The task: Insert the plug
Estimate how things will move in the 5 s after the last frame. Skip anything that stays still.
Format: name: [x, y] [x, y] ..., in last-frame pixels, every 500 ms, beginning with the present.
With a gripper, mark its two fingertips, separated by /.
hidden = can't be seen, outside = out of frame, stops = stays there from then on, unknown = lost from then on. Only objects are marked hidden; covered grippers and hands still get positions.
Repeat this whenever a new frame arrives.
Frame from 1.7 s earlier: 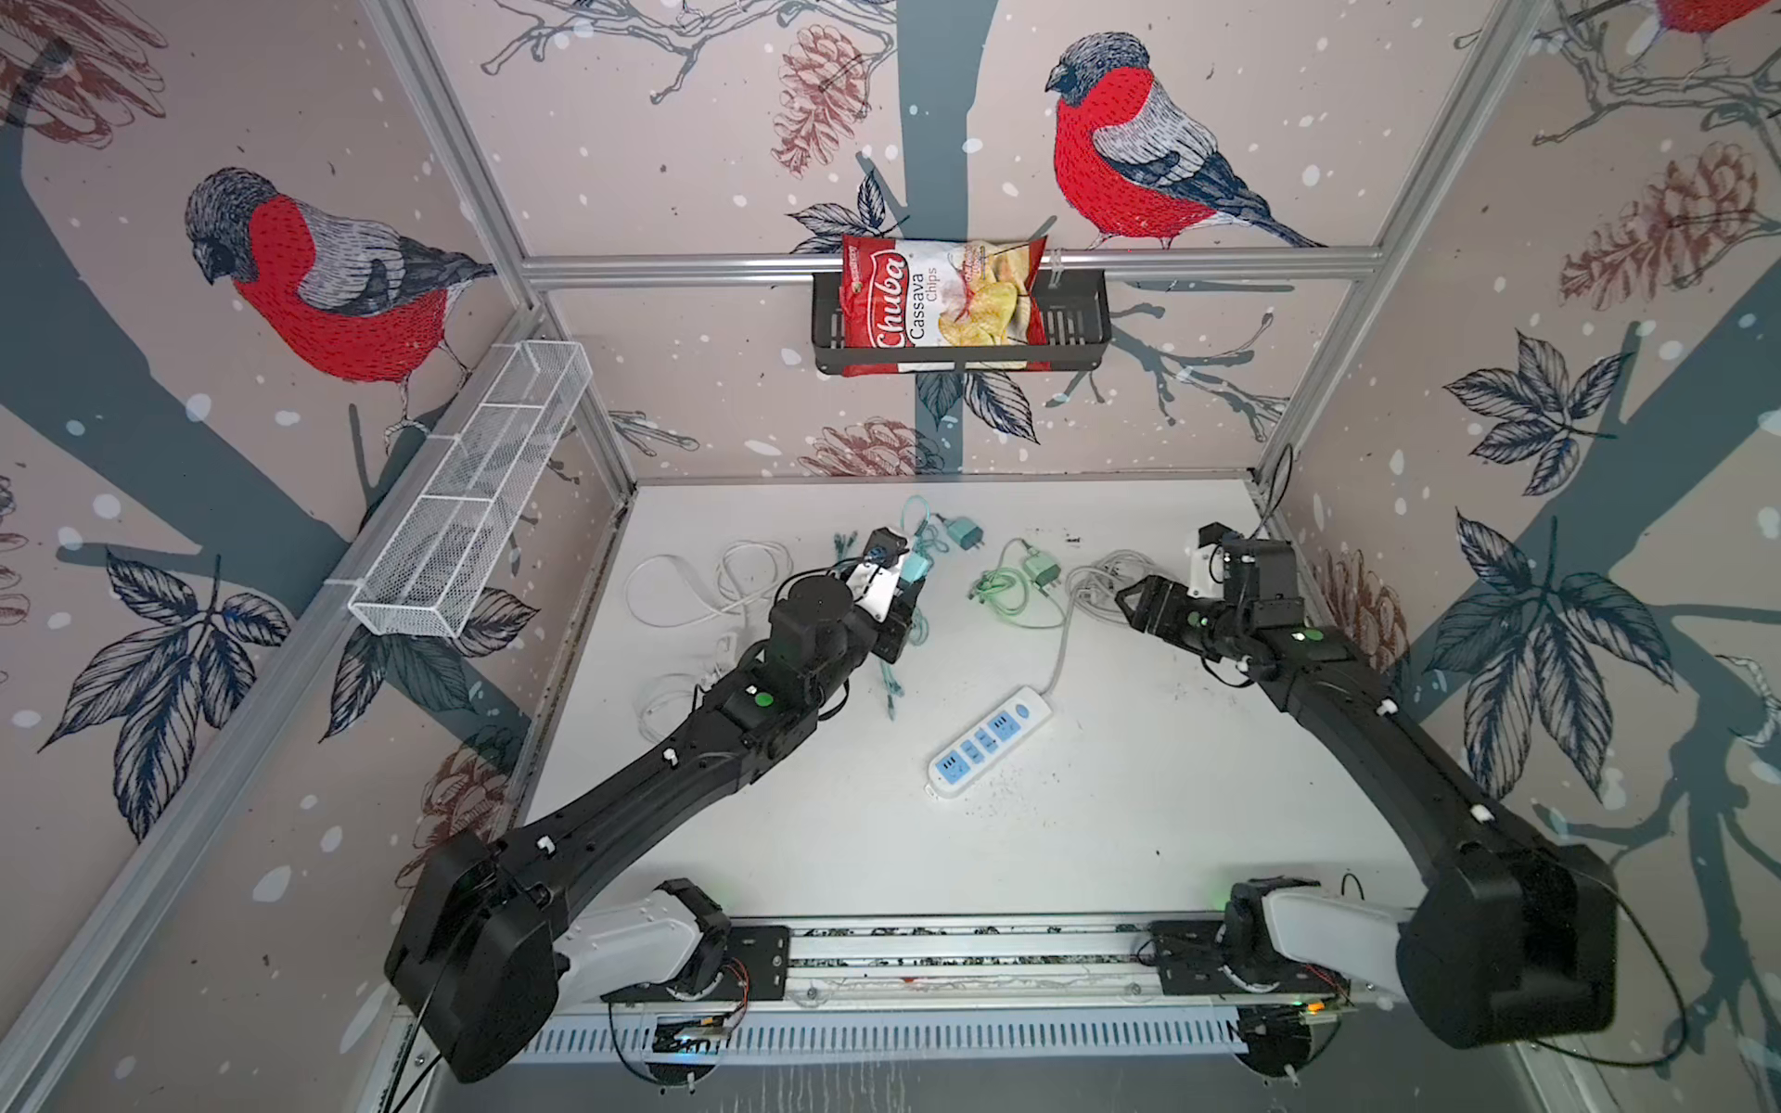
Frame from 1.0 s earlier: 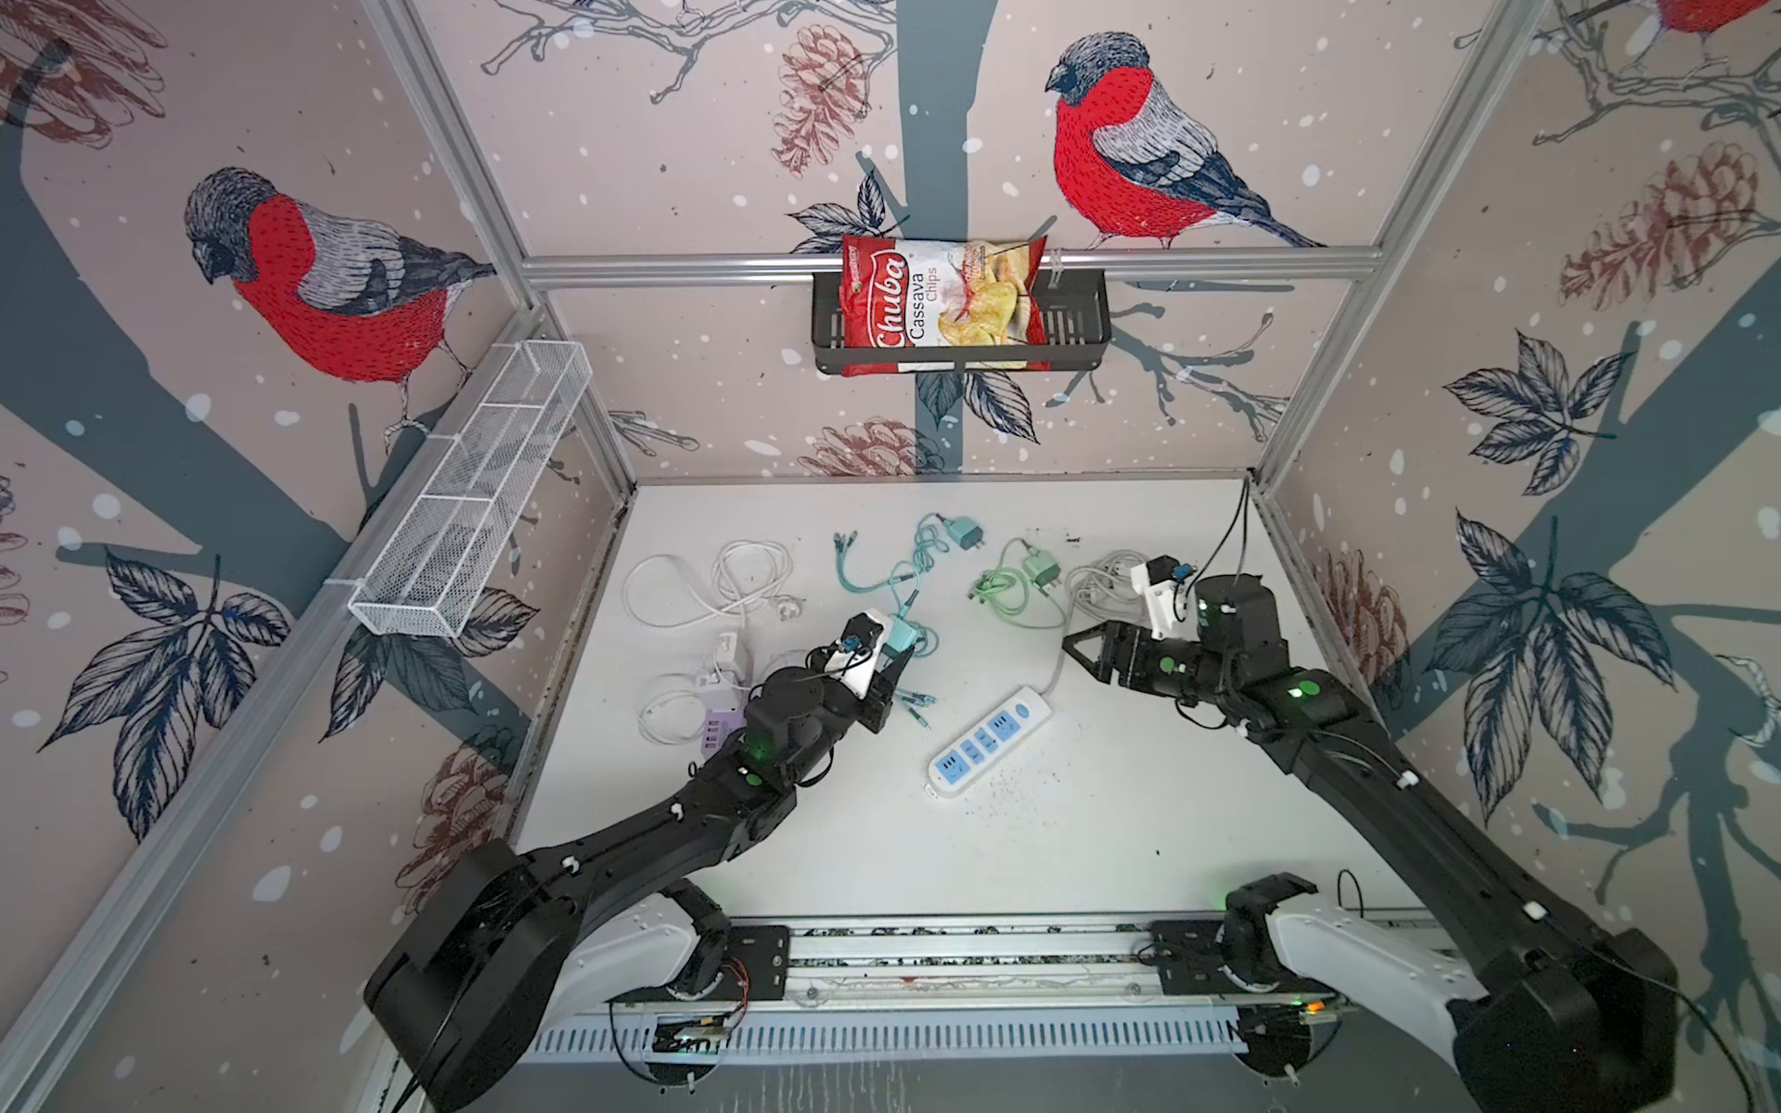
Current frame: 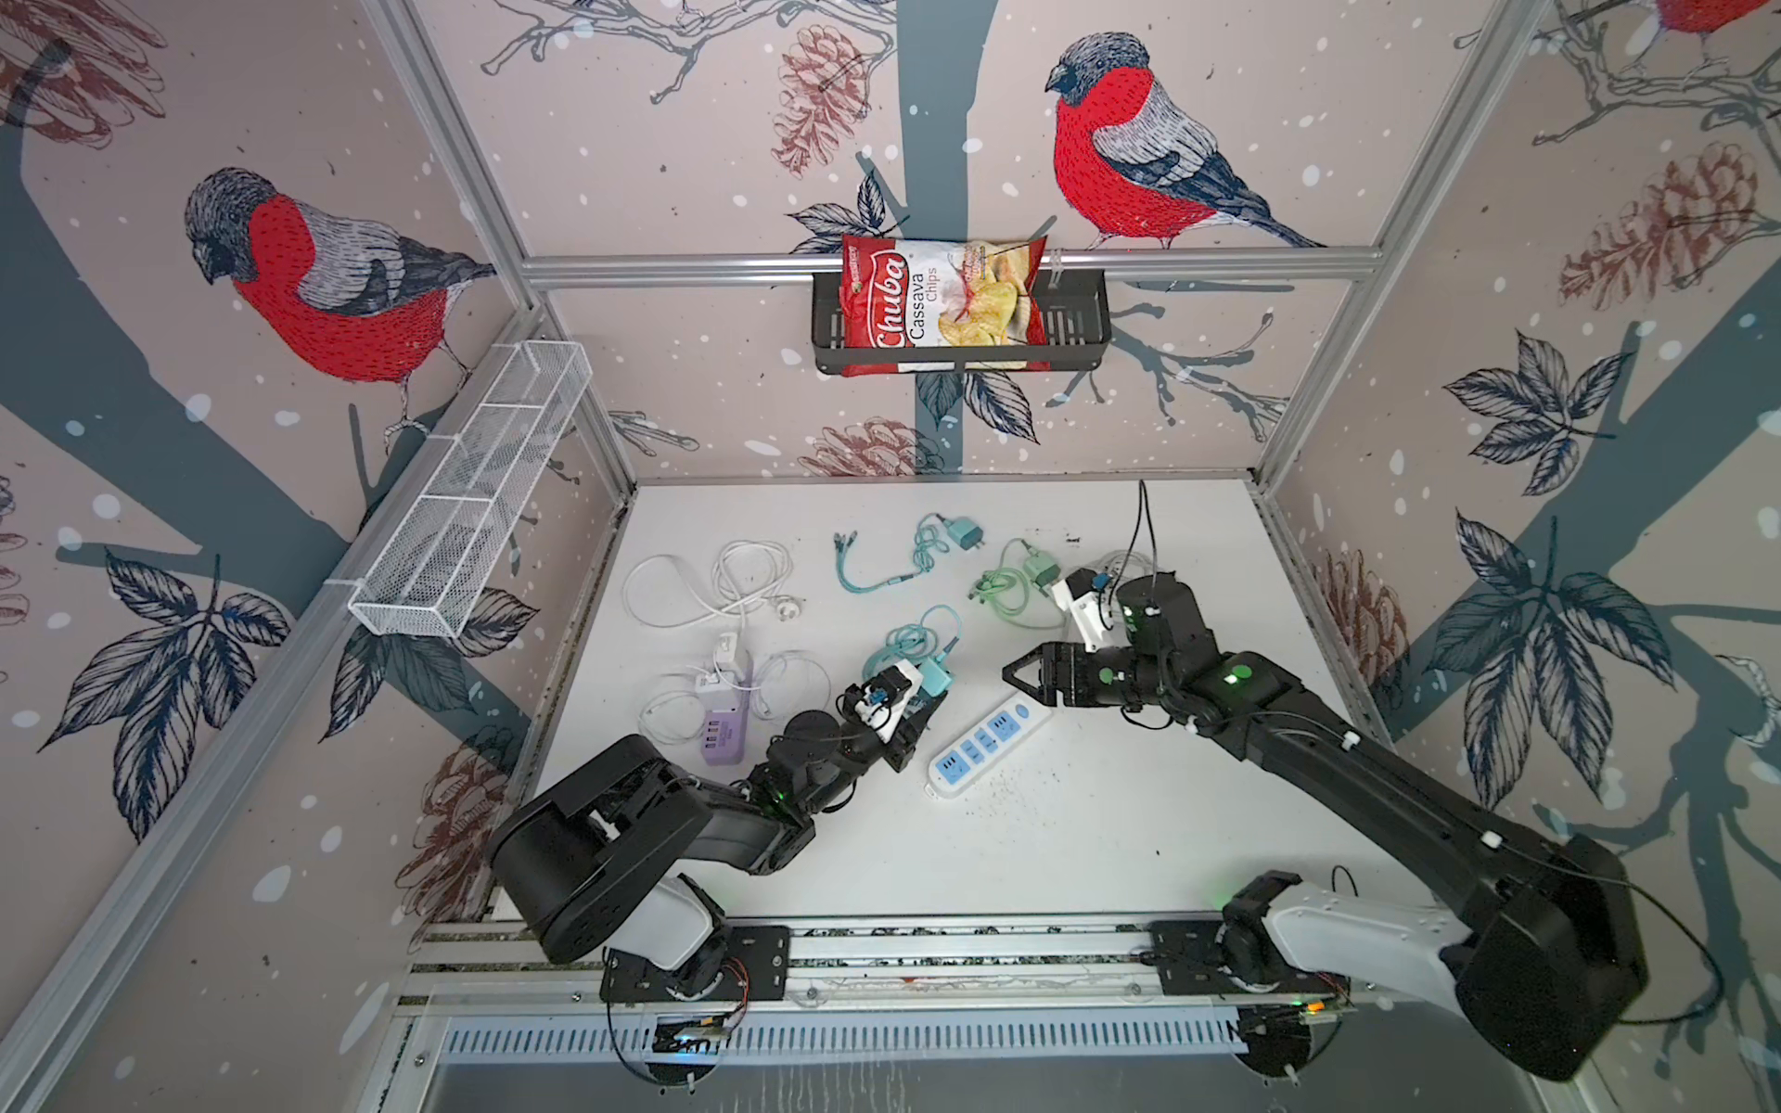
teal charger plug: [932, 679] [944, 686] [948, 690] [952, 687] [954, 687] [954, 687] [955, 679] [963, 639] [999, 607] [996, 648] [994, 690]
robot's left gripper: [923, 671]/[944, 693] [939, 676]/[959, 700] [941, 681]/[961, 706] [945, 676]/[966, 701] [949, 676]/[969, 701] [950, 674]/[970, 699] [943, 669]/[973, 706] [916, 659]/[959, 705] [886, 626]/[938, 655] [852, 640]/[907, 653] [847, 650]/[903, 660]
robot's right gripper: [1005, 673]/[1038, 675] [978, 680]/[1009, 678] [962, 682]/[985, 679] [958, 685]/[979, 682] [954, 682]/[971, 679] [955, 683]/[969, 680] [957, 683]/[968, 680] [967, 634]/[979, 632] [993, 600]/[1006, 600] [1006, 653]/[1021, 651] [995, 694]/[1009, 687]

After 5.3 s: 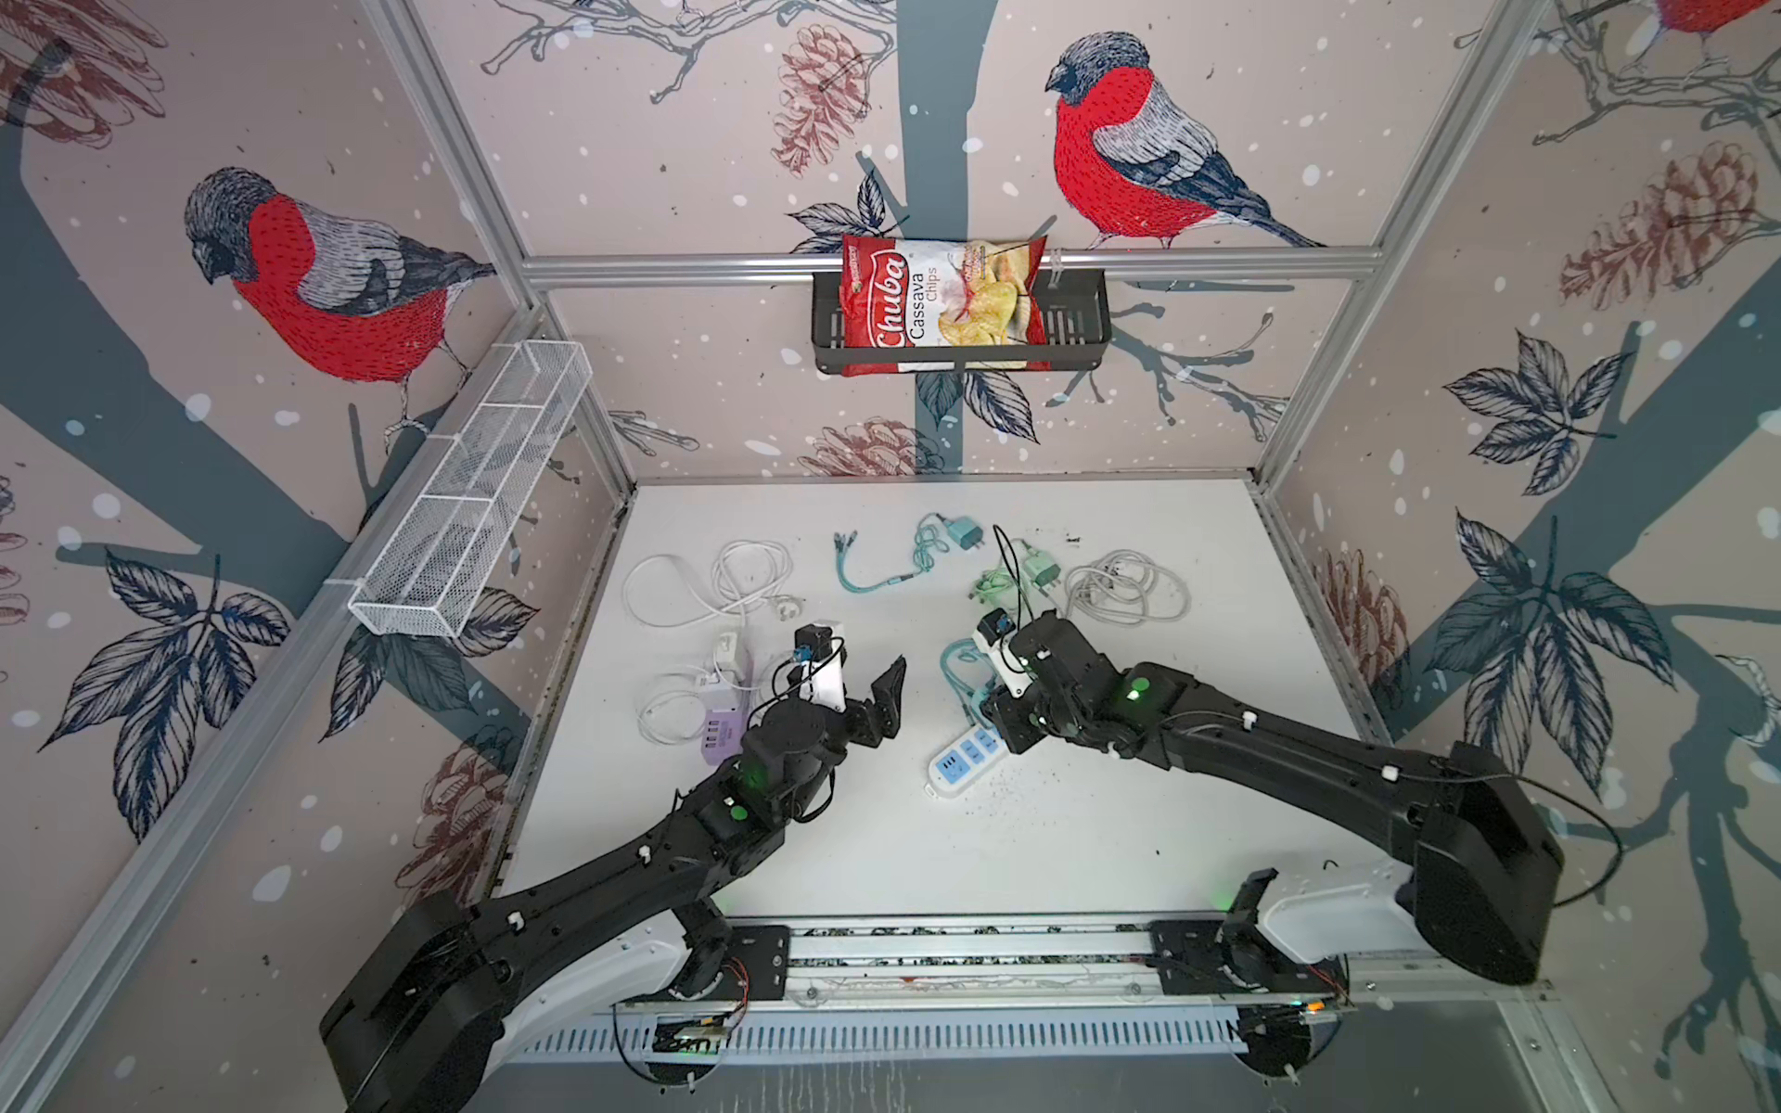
teal charger plug: [993, 710] [980, 723] [974, 727] [971, 730] [971, 733] [971, 737] [971, 742] [958, 739] [946, 735] hidden hidden
robot's left gripper: [847, 651]/[903, 662] [846, 653]/[902, 663] [846, 654]/[902, 664] [845, 655]/[901, 666] [845, 657]/[901, 667] [846, 656]/[903, 666] [848, 657]/[904, 667] [848, 655]/[904, 666] [833, 658]/[891, 666] [807, 660]/[867, 662] [804, 663]/[863, 664]
robot's right gripper: [983, 709]/[997, 700] [973, 724]/[986, 714] [964, 730]/[978, 719] [967, 736]/[981, 726] [968, 740]/[982, 729] [971, 742]/[985, 732] [969, 751]/[984, 740] [953, 745]/[968, 735] [944, 737]/[959, 728] [935, 737]/[950, 728] [939, 764]/[977, 740]

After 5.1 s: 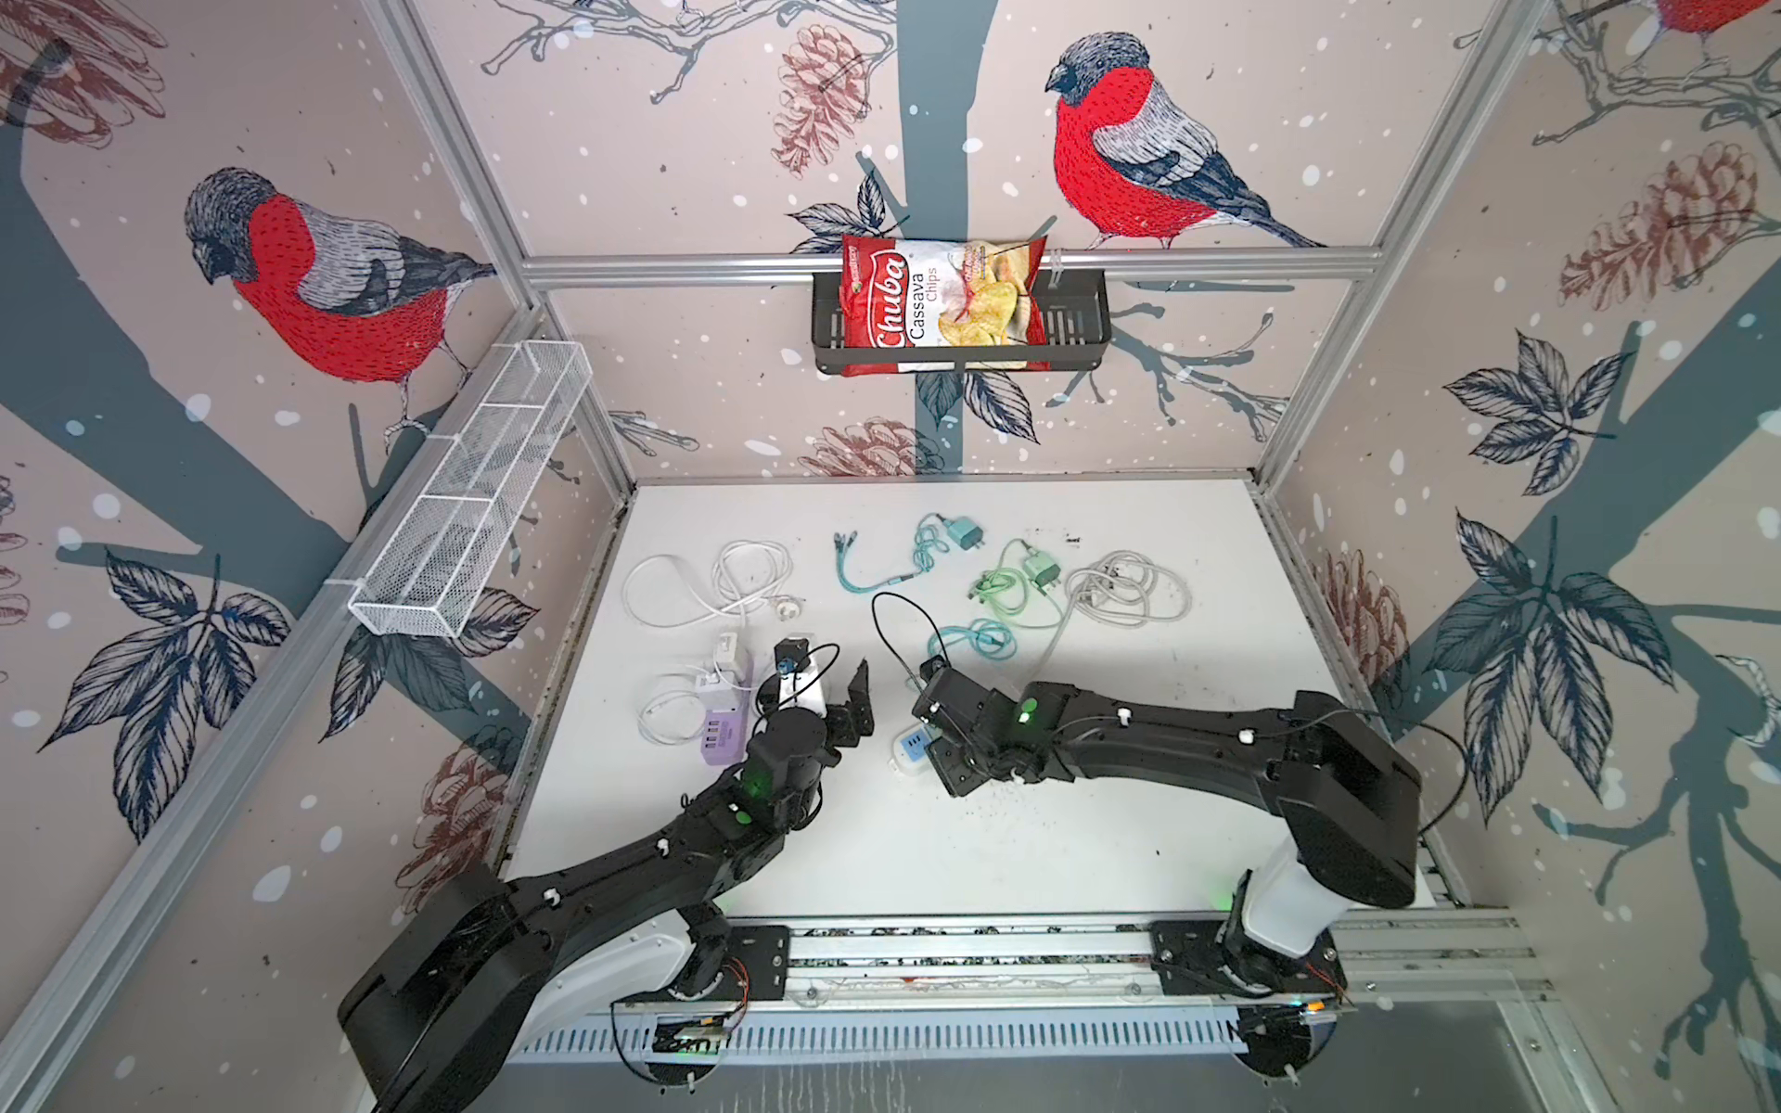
teal charger plug: [963, 531] [963, 531] [963, 531] [963, 531] [960, 532] [954, 535] [946, 538] [931, 545] [916, 551] hidden hidden
robot's left gripper: [803, 663]/[863, 664] [828, 605]/[887, 607] [913, 526]/[962, 532] [876, 559]/[922, 553] [819, 620]/[868, 609] [806, 619]/[857, 606] [800, 623]/[851, 610] [824, 611]/[874, 607] [879, 560]/[920, 565] [906, 581]/[940, 586] [899, 577]/[933, 582]
robot's right gripper: [940, 762]/[979, 737] [994, 700]/[1040, 684] [1072, 602]/[1111, 610] [1002, 524]/[1034, 527] [960, 522]/[994, 524] [944, 527]/[977, 527] [930, 560]/[958, 562] [892, 612]/[921, 618] [948, 573]/[977, 582] [994, 567]/[1022, 577] [1008, 566]/[1036, 577]

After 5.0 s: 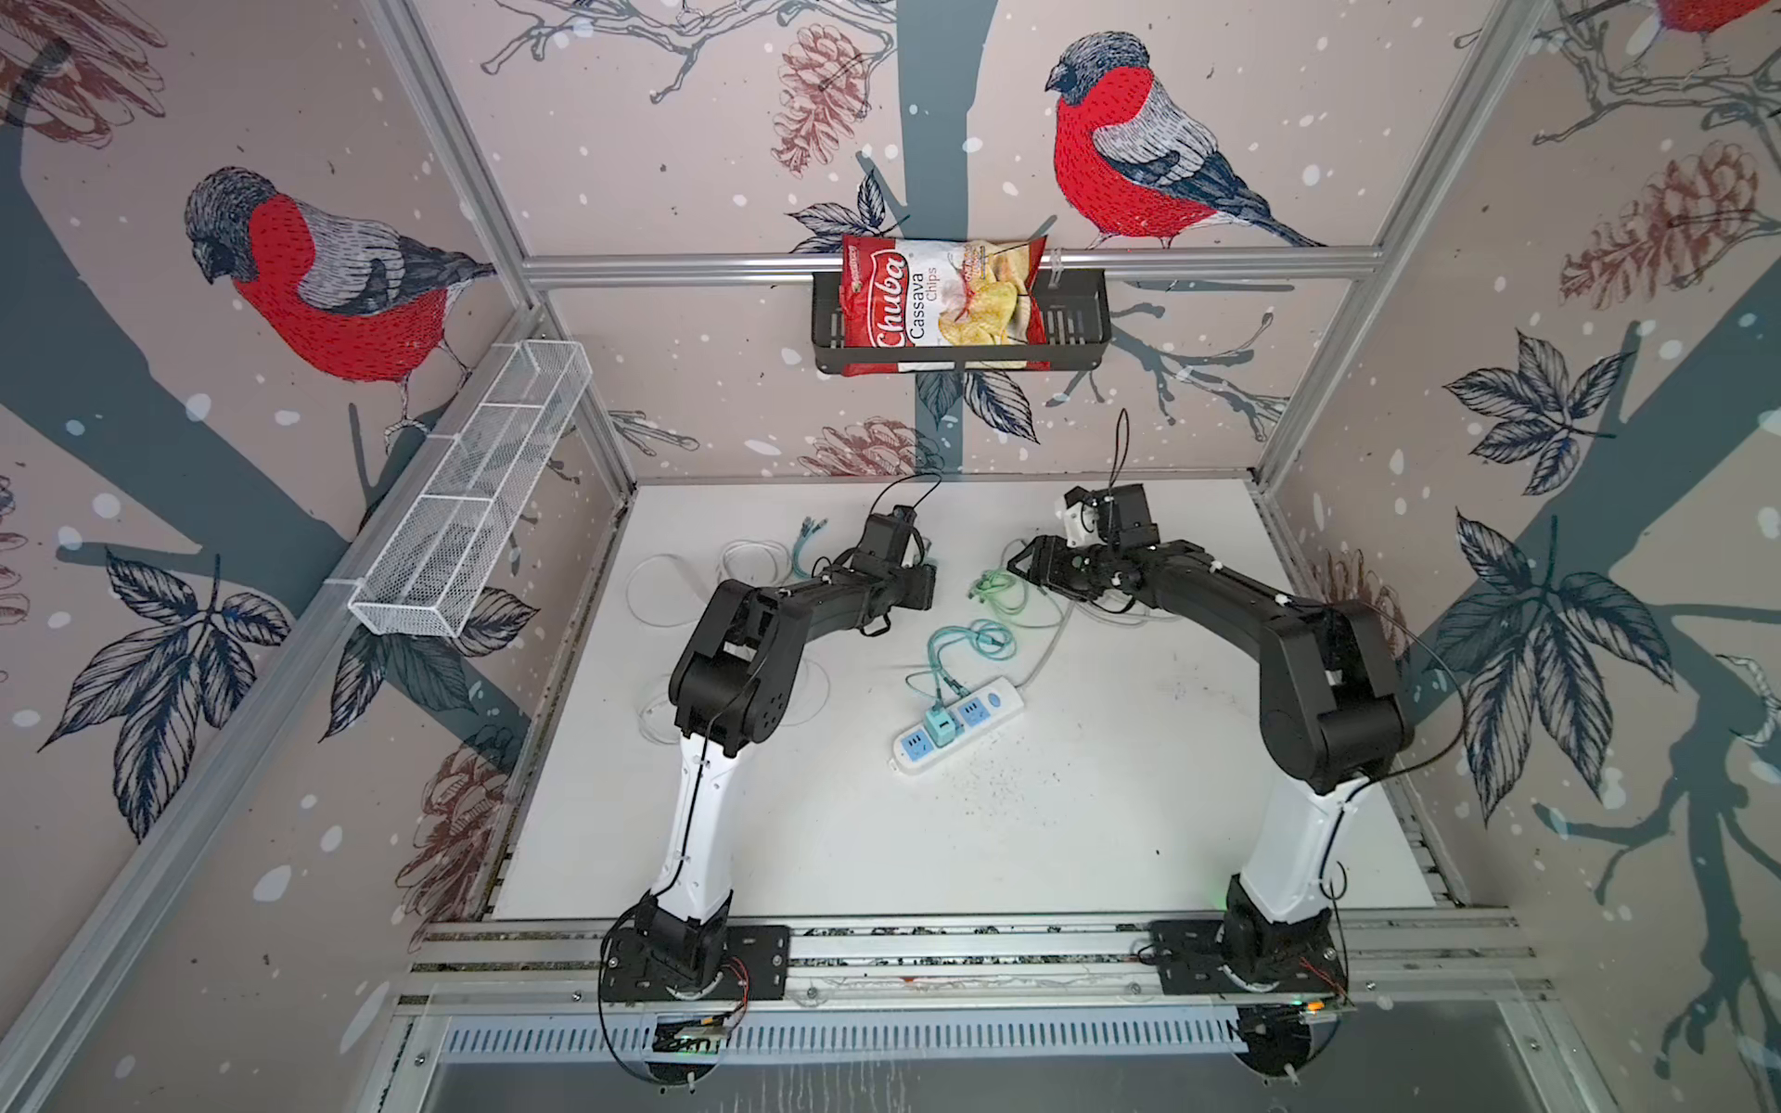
robot's right gripper: [1008, 566]/[1036, 577] [1010, 565]/[1036, 575] [1012, 566]/[1037, 575] [962, 580]/[985, 587] [925, 596]/[946, 599] [914, 589]/[935, 591] [912, 591]/[928, 593] stops

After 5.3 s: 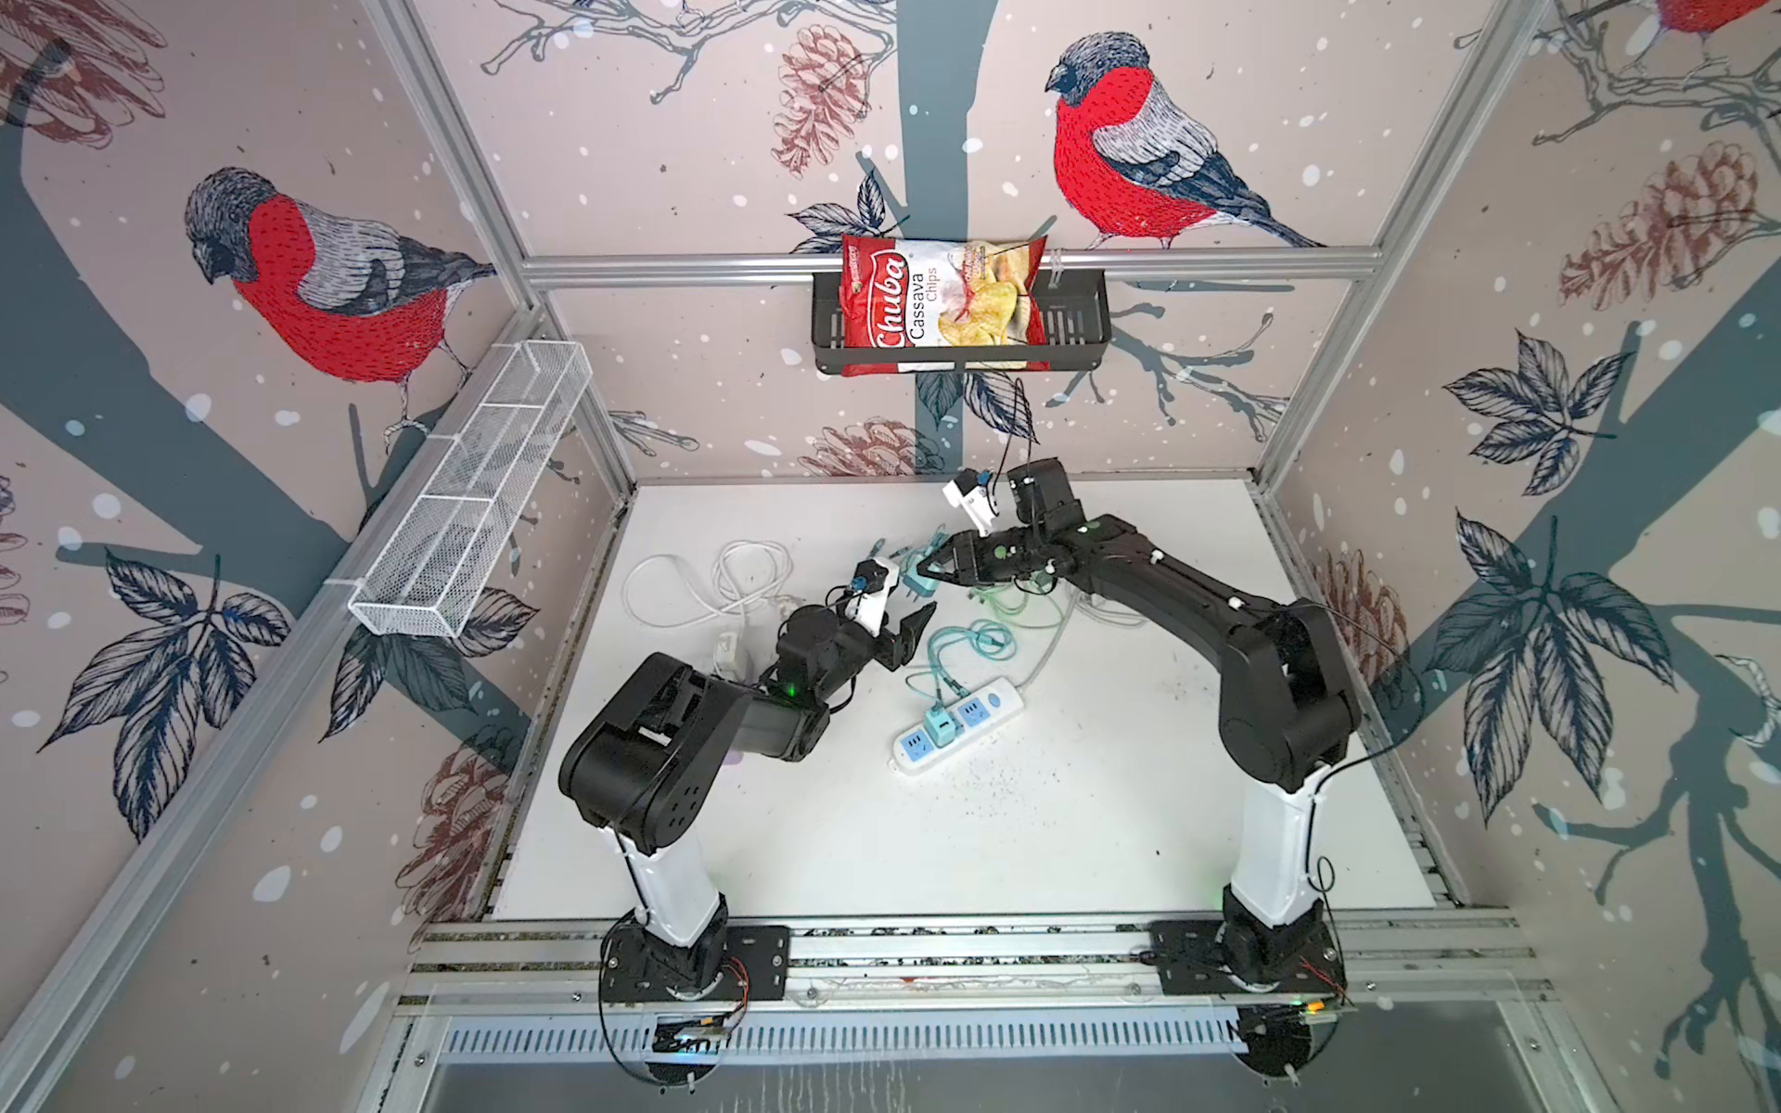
teal charger plug: [941, 726] [941, 726] [941, 726] [941, 726] [941, 726] [943, 727] [983, 752] [1039, 785] [1093, 793] stops
teal charger plug: [924, 568] [981, 575] [1038, 582] [1030, 637] [1020, 662] [1013, 673] [1030, 673] [1058, 675] [1095, 691] [1108, 672] [1119, 638]
white and blue power strip: [957, 726] [957, 726] [957, 726] [957, 726] [957, 726] [959, 727] [994, 748] [1042, 774] [1088, 785] stops
robot's left gripper: [900, 582]/[934, 605] [874, 587]/[913, 605] [856, 605]/[896, 618] [854, 684]/[890, 692] [852, 727]/[881, 733] [867, 729]/[894, 736] [907, 745]/[932, 756] [993, 778]/[1015, 795] [1047, 786]/[1068, 806] [1051, 780]/[1071, 801] [1043, 731]/[1061, 749]
robot's right gripper: [919, 569]/[929, 569] [974, 543]/[984, 544] [1024, 581]/[1037, 581] [1020, 635]/[1034, 634] [1012, 661]/[1027, 660] [1004, 674]/[1020, 672] [1011, 662]/[1026, 661] [1051, 668]/[1068, 670] [1092, 686]/[1110, 690] [1111, 664]/[1128, 670] [1118, 628]/[1134, 635]

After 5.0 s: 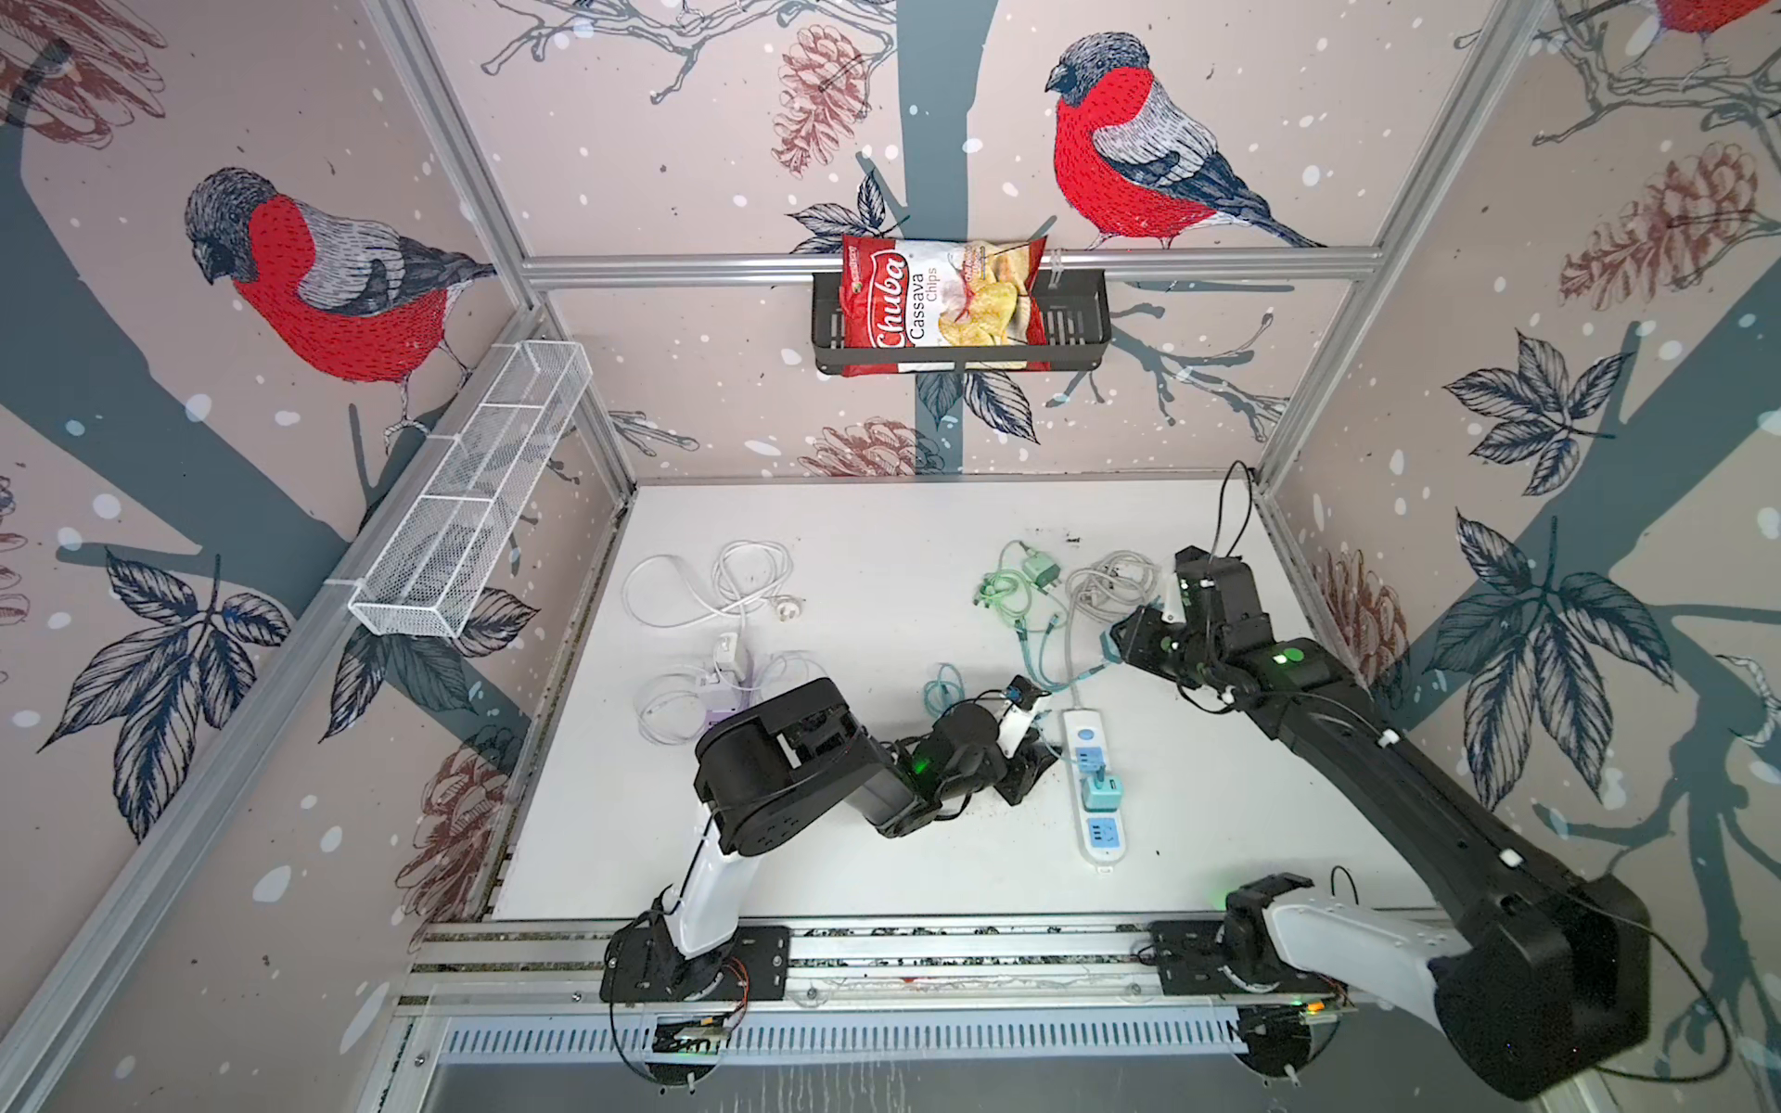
teal charger plug: [1102, 793] [1102, 793] [1102, 793] [1102, 793] [1104, 792] [1126, 783] [1144, 775] [1140, 770] [1077, 742] [1060, 695] [1074, 687]
teal charger plug: [1116, 643] [1142, 614] [1153, 633] [1161, 662] [1163, 662] [1166, 672] [1163, 696] [1147, 721] [1109, 692] [1066, 628] [1071, 623]
white and blue power strip: [1094, 785] [1094, 785] [1094, 785] [1094, 785] [1095, 785] [1113, 779] [1132, 773] [1132, 767] [1074, 739] [1054, 692] [1069, 684]
robot's left gripper: [1041, 735]/[1060, 753] [1045, 693]/[1064, 710] [1035, 751]/[1053, 772] [1061, 789]/[1081, 825] [1077, 819]/[1098, 860] [1098, 817]/[1118, 856] [1078, 761]/[1106, 790] [1062, 720]/[1091, 744] [1026, 681]/[1055, 697] [989, 666]/[1020, 679] [994, 668]/[1023, 682]
robot's right gripper: [1115, 630]/[1132, 637] [1156, 577]/[1172, 585] [1141, 640]/[1158, 647] [1160, 649]/[1177, 657] [1162, 652]/[1179, 660] [1164, 649]/[1181, 656] [1170, 693]/[1187, 703] [1145, 715]/[1161, 724] [1102, 690]/[1117, 698] [1043, 624]/[1058, 629] [1073, 628]/[1088, 634]

